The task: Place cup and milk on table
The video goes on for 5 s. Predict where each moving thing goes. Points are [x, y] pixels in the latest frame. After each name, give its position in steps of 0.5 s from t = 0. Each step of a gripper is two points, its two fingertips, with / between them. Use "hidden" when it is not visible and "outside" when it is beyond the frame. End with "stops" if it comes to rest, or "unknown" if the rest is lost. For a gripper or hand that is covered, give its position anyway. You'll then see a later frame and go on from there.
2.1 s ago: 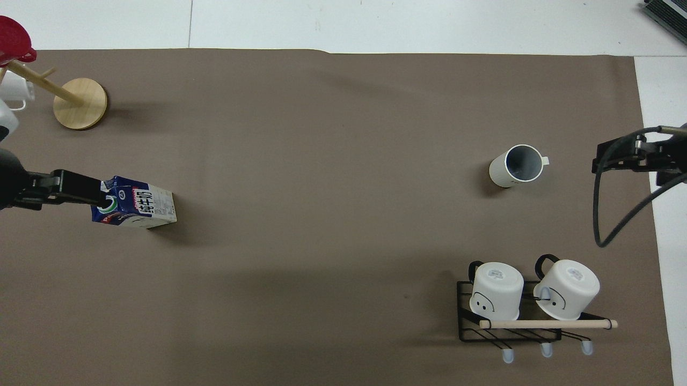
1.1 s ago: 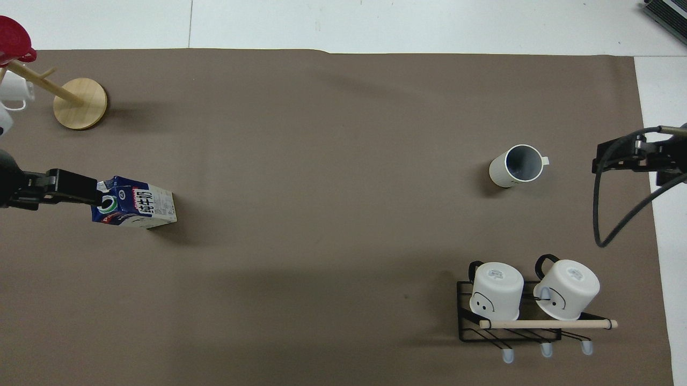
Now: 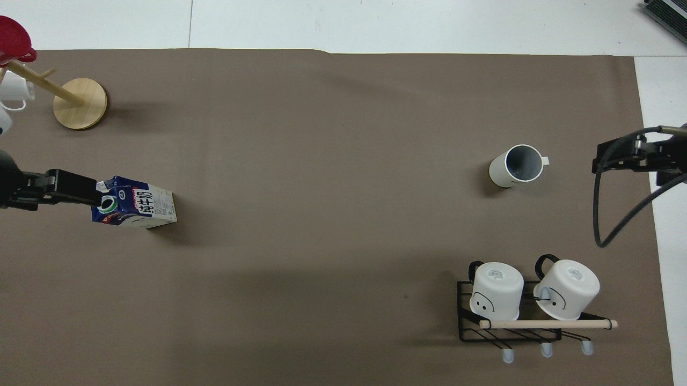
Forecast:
white cup with dark interior: [517, 166] [517, 166] [517, 166] [517, 166] [517, 166] [517, 166] [517, 166] [517, 166] [520, 164] [522, 160] [447, 164]
robot's right gripper: [660, 175]/[599, 164] [660, 175]/[599, 164] [660, 175]/[600, 164] [663, 162]/[603, 150] [624, 148]/[571, 138] [571, 147]/[527, 139] [532, 157]/[492, 152] [512, 165]/[487, 163] [503, 162]/[501, 161] [500, 146]/[498, 146] [433, 157]/[431, 157]

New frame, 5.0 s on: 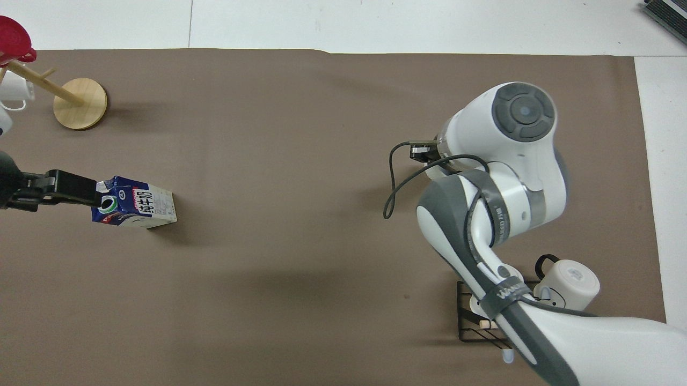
white cup with dark interior: [449, 164] [424, 170] hidden hidden hidden [374, 196] stops
blue and white milk carton: [134, 203] [134, 203] [134, 203] [134, 203] [134, 203] [134, 203] [136, 203] [183, 201] [267, 204] [293, 200] [298, 199]
robot's left gripper: [95, 199]/[34, 203] [92, 200]/[31, 204] [93, 201]/[32, 205] [110, 196]/[56, 201] [129, 188]/[81, 193] [130, 191]/[94, 194] [128, 190]/[107, 191] [201, 190]/[180, 192] [273, 196]/[254, 198] [299, 189]/[282, 191] [306, 186]/[270, 191]
robot's right gripper: [437, 156]/[435, 156] [377, 177]/[376, 177] [360, 189]/[358, 188] [365, 191]/[353, 189] [384, 180]/[343, 174] [517, 143]/[469, 131] [624, 159]/[569, 146] [657, 192]/[595, 178] stops

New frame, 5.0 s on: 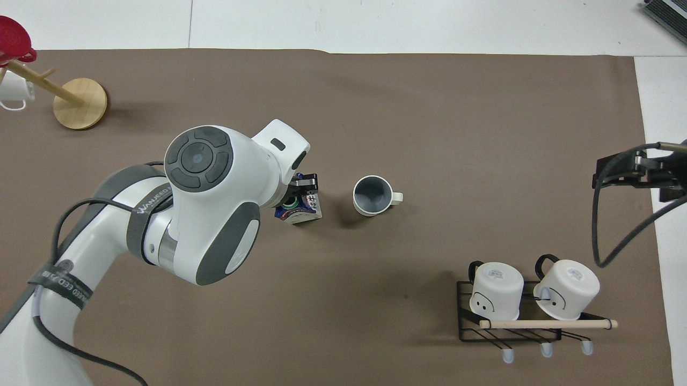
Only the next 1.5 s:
robot's left gripper: [307, 186]/[269, 191] [278, 192]/[230, 195] [183, 196]/[132, 194] [114, 198]/[60, 195]

